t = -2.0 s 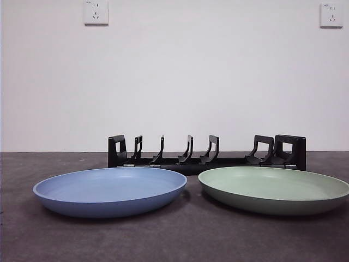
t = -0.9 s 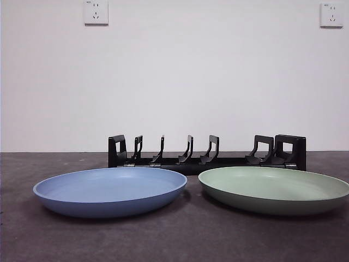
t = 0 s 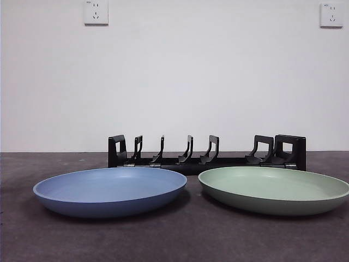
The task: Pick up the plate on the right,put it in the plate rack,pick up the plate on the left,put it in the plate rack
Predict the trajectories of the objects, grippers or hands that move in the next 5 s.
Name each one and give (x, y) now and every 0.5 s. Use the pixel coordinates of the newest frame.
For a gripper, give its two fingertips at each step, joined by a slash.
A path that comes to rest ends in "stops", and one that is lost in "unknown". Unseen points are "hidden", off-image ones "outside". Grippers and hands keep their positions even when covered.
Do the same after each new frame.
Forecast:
green plate: (274, 191) (274, 191) (274, 191) (274, 191) (274, 191) (274, 191) (274, 191) (274, 191) (268, 190) (269, 155) (265, 72)
right gripper: outside outside outside outside (331, 38)/(348, 49) (319, 111)/(348, 120) (309, 156)/(348, 162) (312, 185)/(348, 185) (320, 188)/(325, 186) (321, 147)/(326, 145) (319, 70)/(324, 68)

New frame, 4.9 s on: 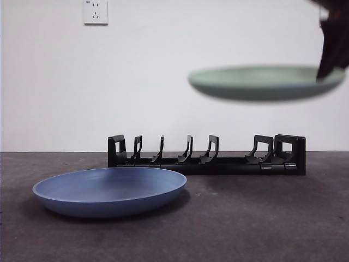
green plate: (266, 82) (261, 31) (237, 16) (235, 15) (231, 20) (217, 22) (201, 26) (178, 15) (162, 28) (160, 77) (156, 114)
left gripper: outside (131, 2)/(151, 0) (162, 21)/(181, 0) (177, 15)/(188, 0) (177, 21)/(180, 8) (174, 24)/(176, 15) (177, 20)/(179, 14) outside (164, 6)/(164, 3) (166, 44)/(166, 41) (164, 86)/(165, 83)
right gripper: (319, 81)/(324, 79) (317, 27)/(323, 27) (287, 12)/(298, 21) (286, 11)/(297, 21) (285, 11)/(296, 21) (274, 3)/(284, 27) outside outside outside outside (316, 0)/(329, 20)

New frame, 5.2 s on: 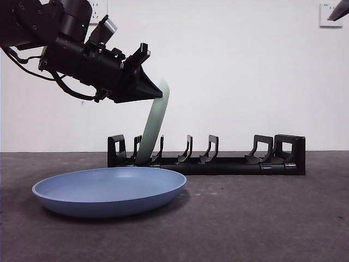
blue plate: (110, 192) (110, 192) (110, 192) (110, 192) (110, 192) (107, 192) (120, 153) (174, 70) (208, 38) (204, 37) (210, 25)
left gripper: (161, 97)/(162, 93) (155, 95)/(168, 85) outside outside outside outside outside outside (141, 61)/(159, 29) (153, 53)/(156, 39) outside
right gripper: (316, 0)/(329, 20) (315, 0)/(327, 20) (258, 53)/(280, 72) (186, 120)/(221, 140) (162, 170)/(201, 184) (164, 183)/(188, 190) (186, 148)/(191, 148) (235, 67)/(241, 68) (269, 34)/(277, 39) (267, 18)/(279, 37) outside

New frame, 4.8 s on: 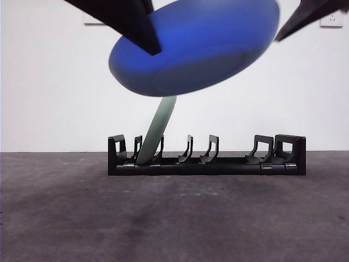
blue plate: (195, 43) (222, 17) (217, 48) (213, 76) (209, 106) (208, 125) (211, 126) stops
left gripper: (156, 52)/(158, 44) outside (229, 28)/(229, 24) (226, 61)/(226, 57) (222, 93)/(222, 90) (214, 114)/(221, 112) (207, 101)/(224, 98) (208, 79)/(226, 74) outside outside outside

